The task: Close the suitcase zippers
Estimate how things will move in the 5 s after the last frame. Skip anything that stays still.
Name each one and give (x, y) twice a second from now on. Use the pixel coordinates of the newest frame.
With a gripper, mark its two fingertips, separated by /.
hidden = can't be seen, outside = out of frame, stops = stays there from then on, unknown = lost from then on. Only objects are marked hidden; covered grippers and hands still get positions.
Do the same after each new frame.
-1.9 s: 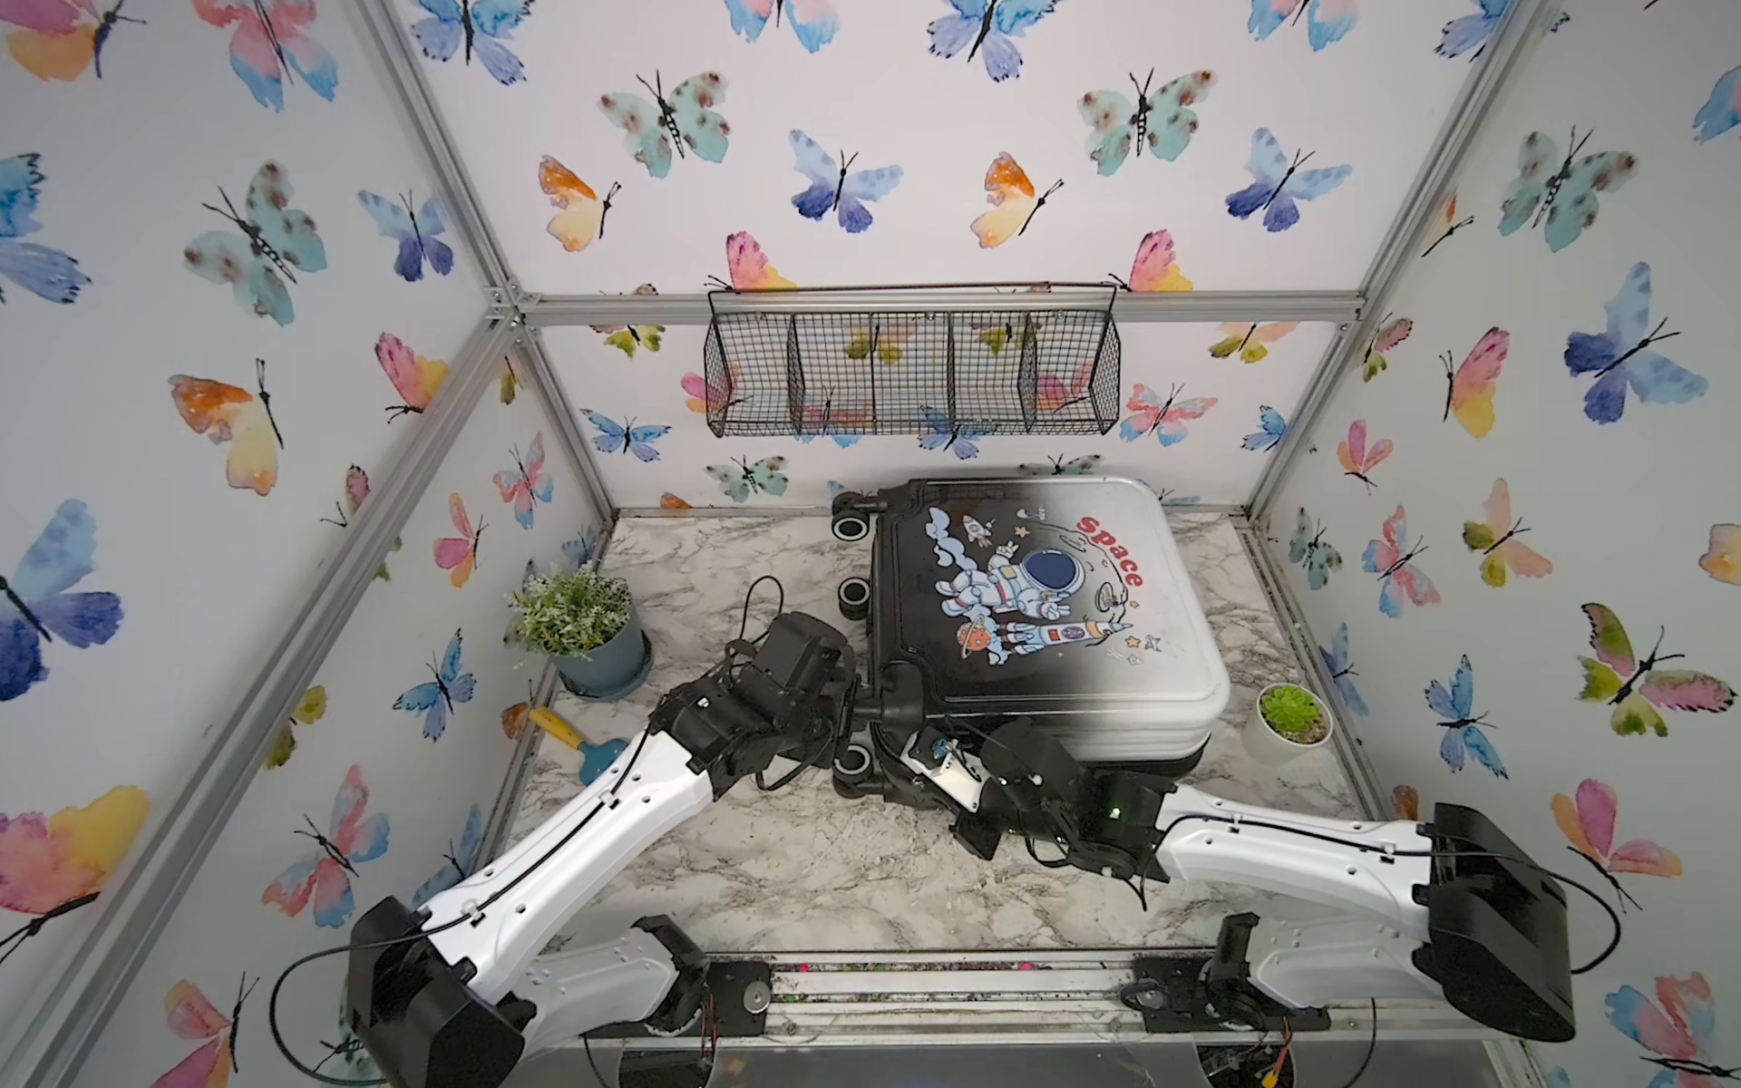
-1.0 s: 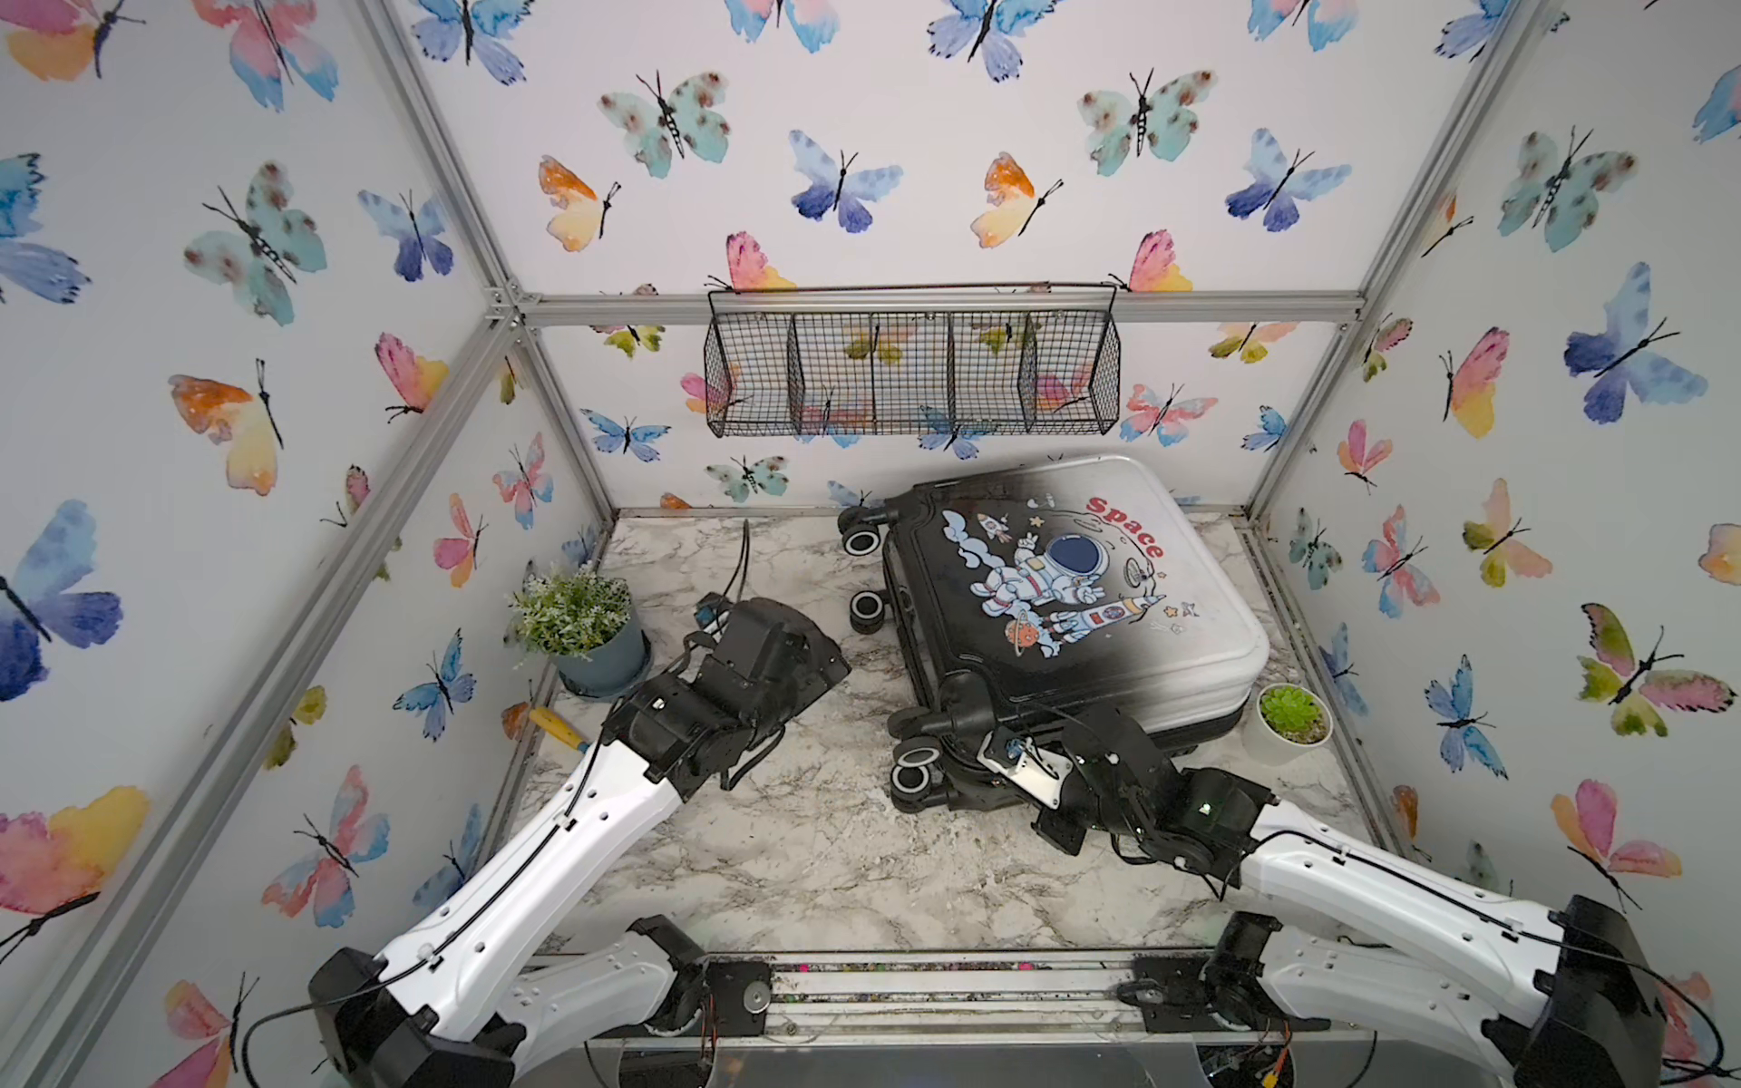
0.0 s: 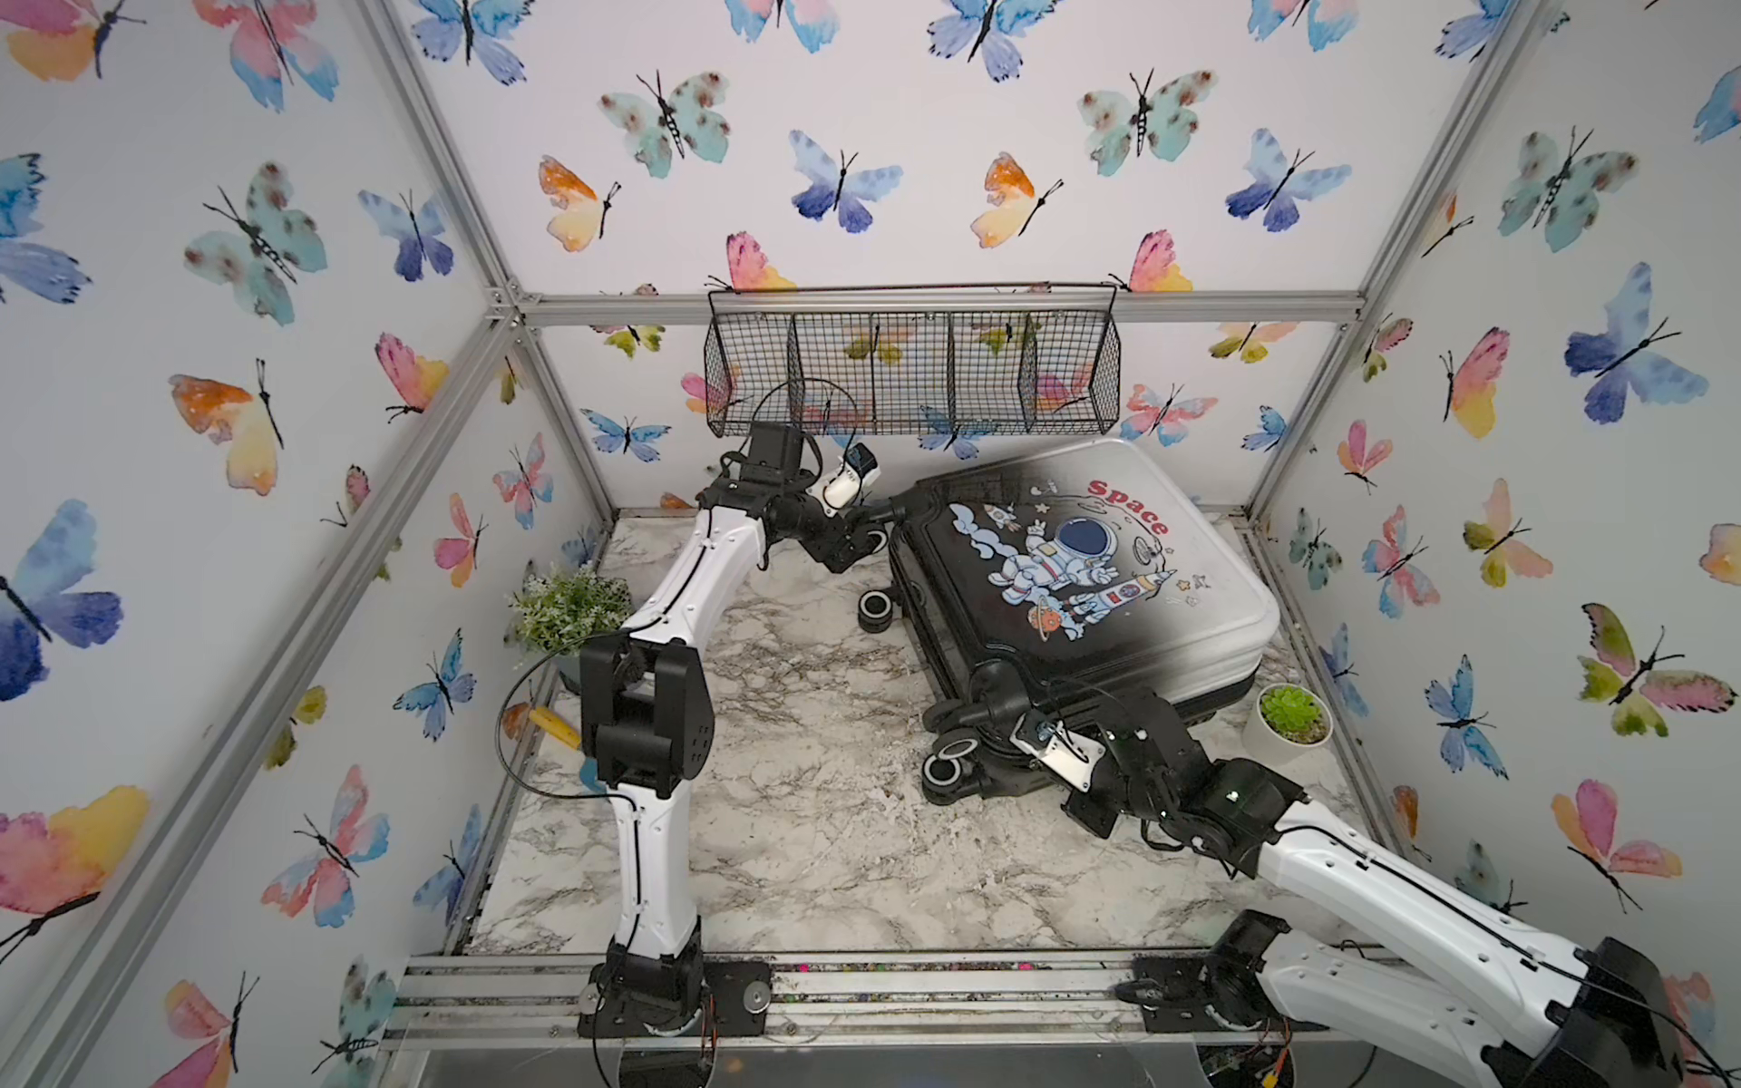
space astronaut suitcase: (1072, 604) (1075, 604) (1075, 604) (1075, 606) (1039, 607) (996, 598) (971, 596) (942, 598) (953, 601) (986, 607) (1036, 614)
robot's left gripper: (830, 502)/(868, 545) (865, 518)/(882, 542) (865, 518)/(879, 537) (858, 536)/(880, 551) (822, 543)/(850, 556) (782, 520)/(817, 523) (764, 536)/(800, 534) (734, 611)/(772, 605) (762, 624)/(798, 614) (823, 684)/(859, 675) (902, 712)/(935, 700)
robot's right gripper: (1048, 768)/(1048, 767) (1053, 768)/(1054, 767) (1054, 769)/(1055, 769) (1027, 792)/(1027, 791) (1003, 789)/(1004, 788) (1021, 744)/(1022, 743) (1008, 747)/(1008, 745) (1038, 719)/(1038, 718) (1009, 725)/(1010, 724) (964, 737)/(965, 736) (917, 735)/(918, 734)

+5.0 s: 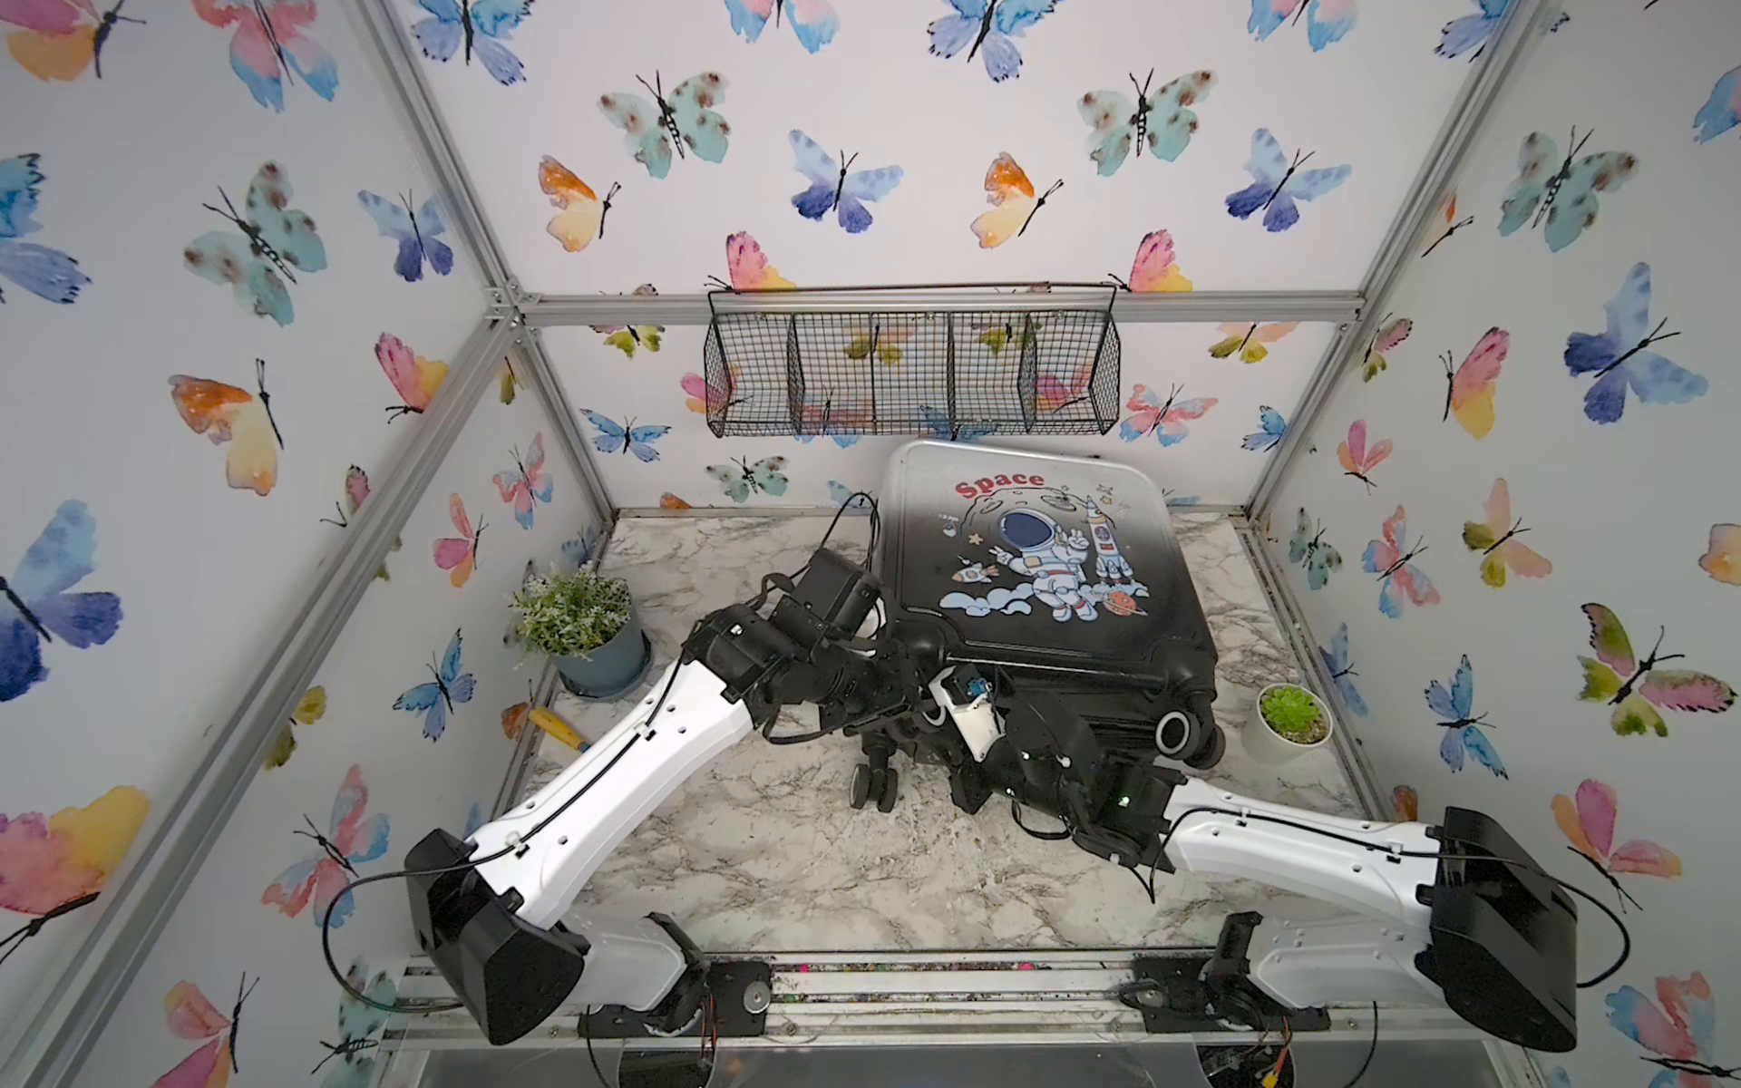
robot's left gripper: (903, 714)/(937, 702) (927, 741)/(957, 728) (920, 753)/(957, 748) (894, 734)/(944, 735) (791, 706)/(850, 720) (825, 696)/(871, 728) (840, 694)/(881, 729) (847, 709)/(883, 744) (844, 711)/(880, 748) (826, 692)/(858, 726) (862, 716)/(881, 752)
robot's right gripper: (919, 736)/(919, 736) (964, 752)/(965, 752) (968, 729)/(969, 728) (967, 797)/(990, 762) (1010, 699)/(1057, 677) (1153, 720)/(1225, 738) (1199, 756)/(1276, 777) (1182, 768)/(1254, 782) (1198, 751)/(1249, 765) (1195, 750)/(1246, 761) (1194, 732)/(1245, 741)

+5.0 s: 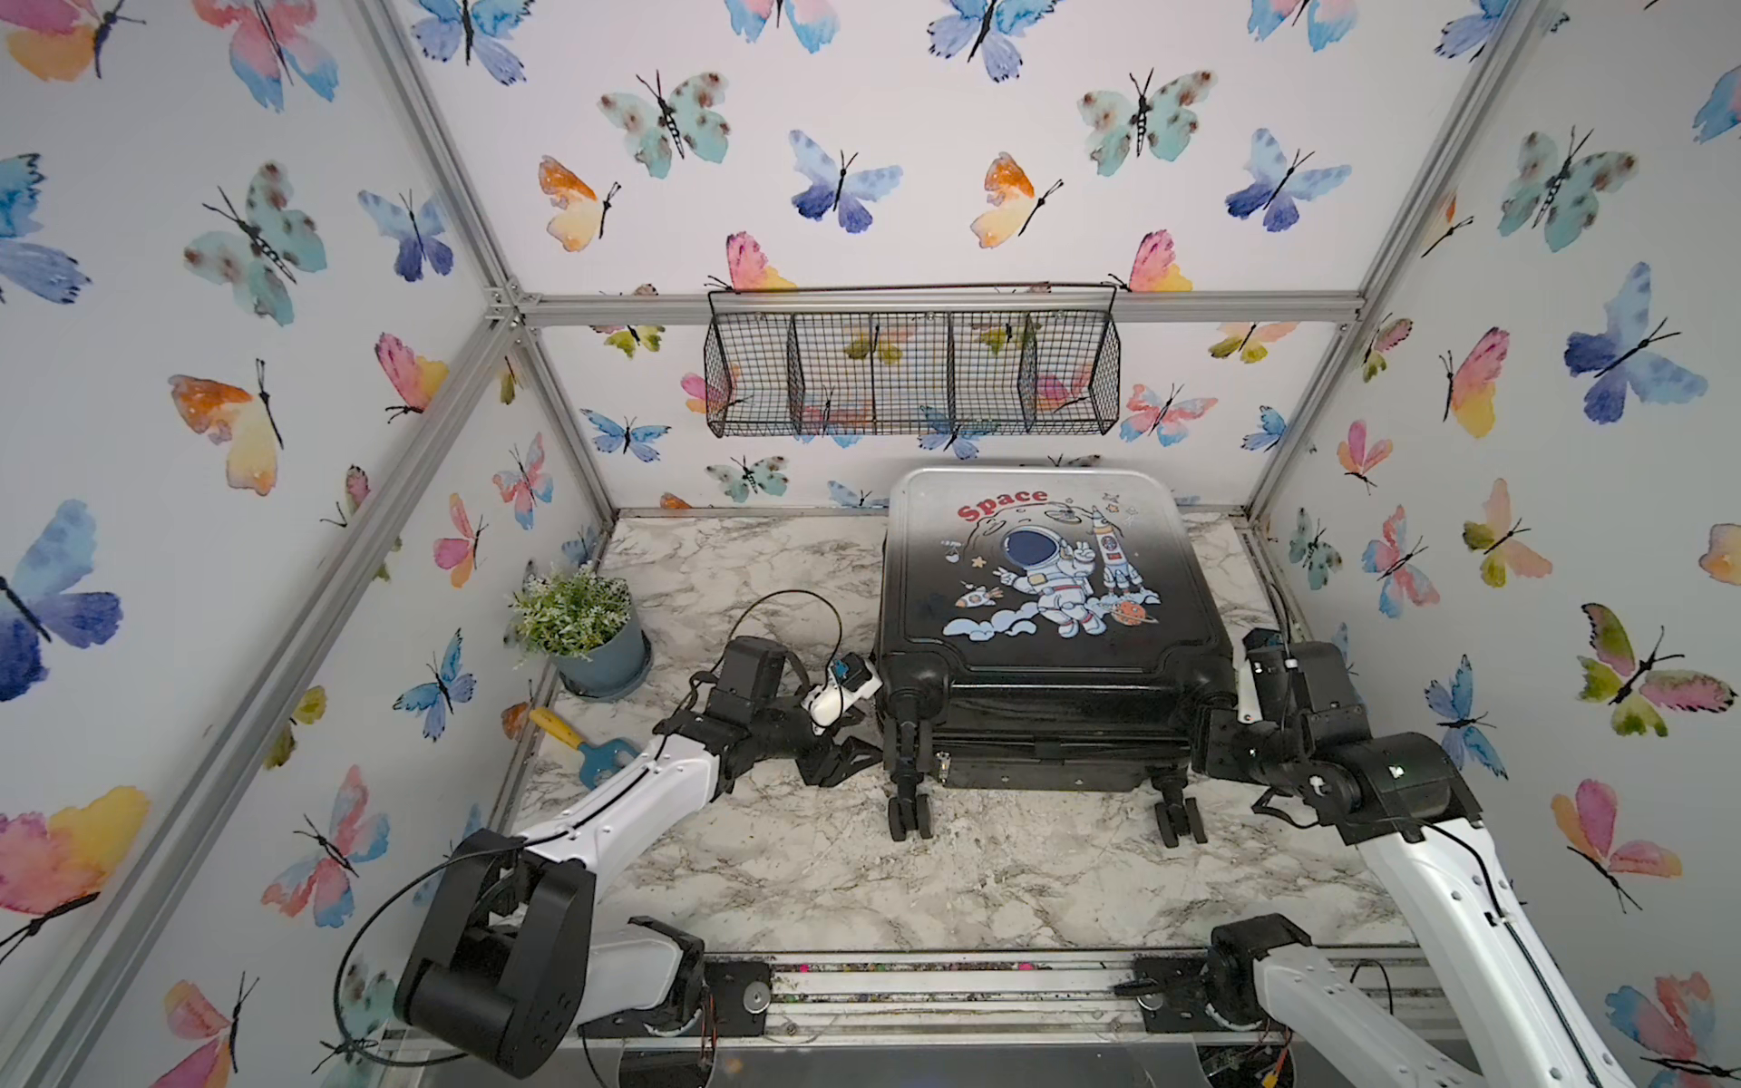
space astronaut suitcase: (1047, 634) (1050, 631) (1057, 626) (1062, 616) (1067, 608) (1072, 601) (1070, 603) (1057, 610) (1038, 612) stops
robot's left gripper: (862, 716)/(881, 752) (873, 714)/(882, 733) (883, 703)/(889, 717) (889, 691)/(896, 710) (899, 685)/(905, 709) (903, 684)/(904, 690) (896, 685)/(897, 690) (889, 715)/(891, 722) (889, 735)/(891, 741) (887, 713)/(891, 719) (895, 706)/(900, 713)
robot's right gripper: (1194, 732)/(1245, 741) (1192, 733)/(1243, 741) (1196, 727)/(1247, 736) (1208, 702)/(1261, 706) (1214, 681)/(1268, 680) (1222, 676)/(1277, 673) (1224, 679)/(1279, 676) (1209, 683)/(1261, 678) (1191, 664)/(1241, 663) (1177, 630)/(1223, 640) (1175, 591)/(1217, 608)

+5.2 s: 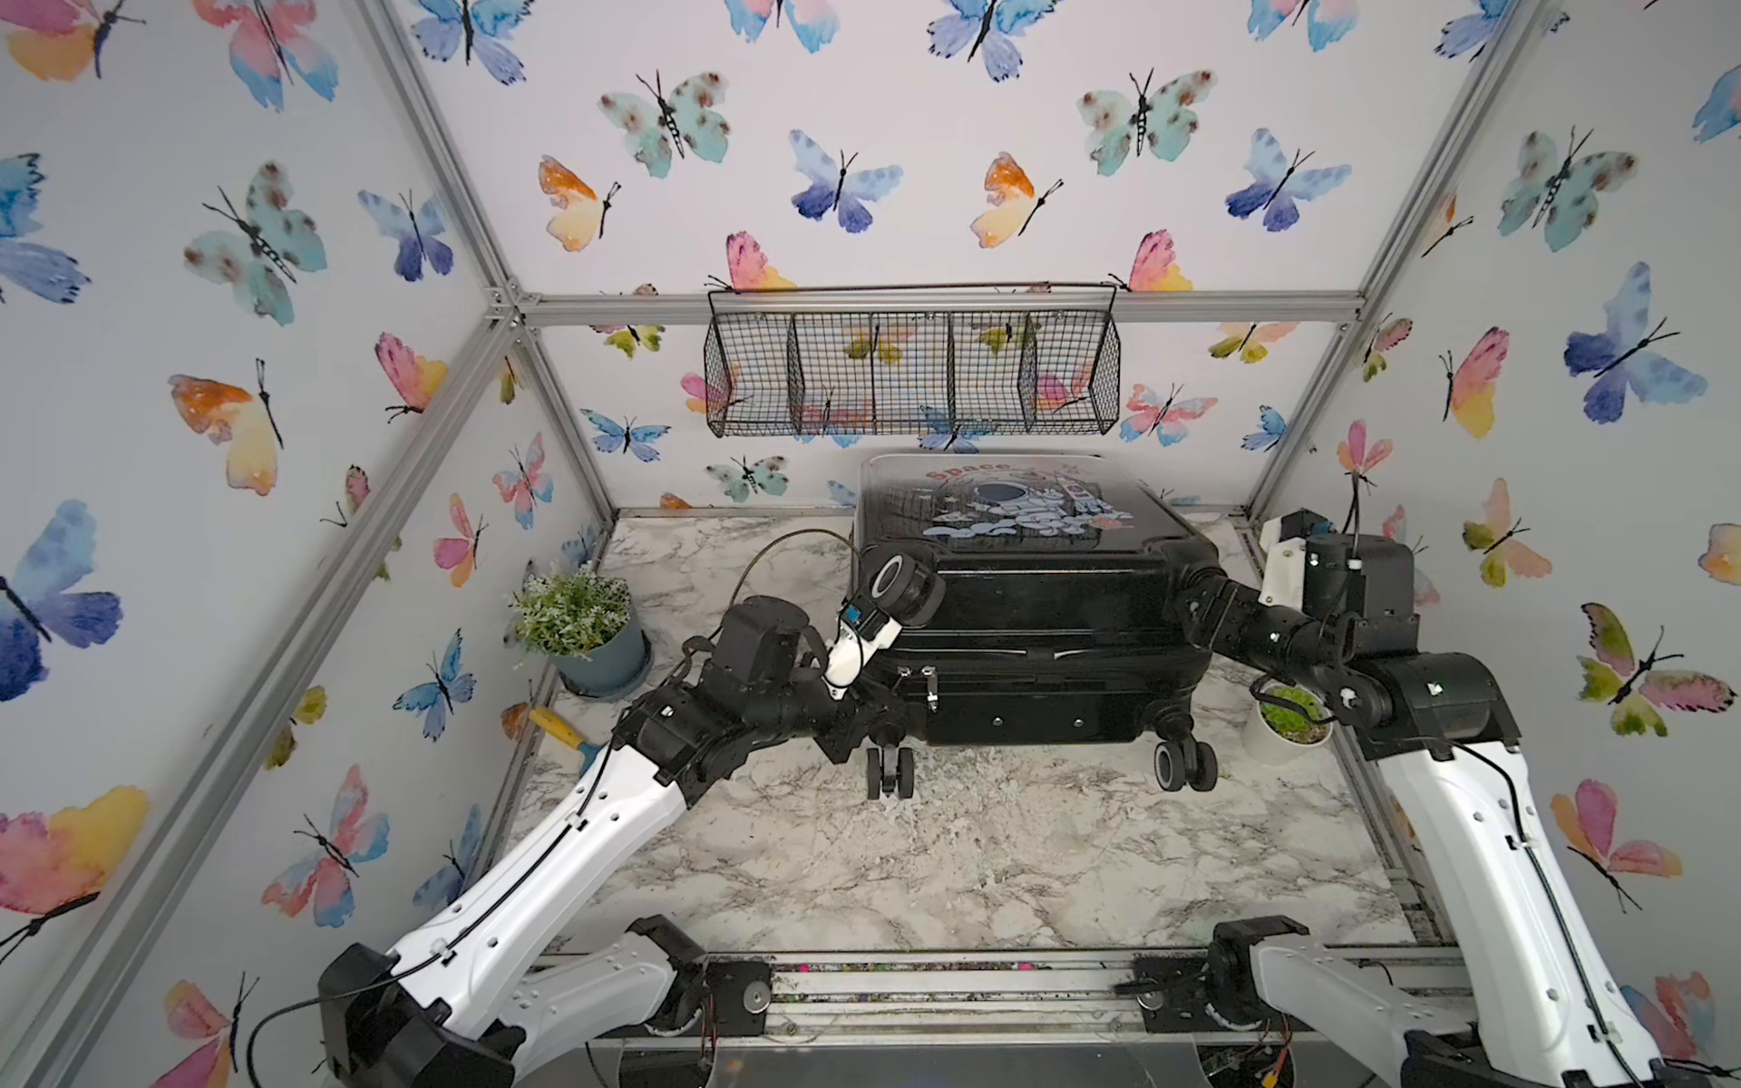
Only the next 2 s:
robot's left gripper: (898, 700)/(904, 705) (892, 695)/(906, 709) (816, 686)/(868, 733) (724, 647)/(791, 671) (666, 629)/(741, 634)
robot's right gripper: (1174, 602)/(1216, 619) (1166, 639)/(1207, 654) (1143, 668)/(1184, 679) (1126, 707)/(1164, 712) (1155, 627)/(1230, 628)

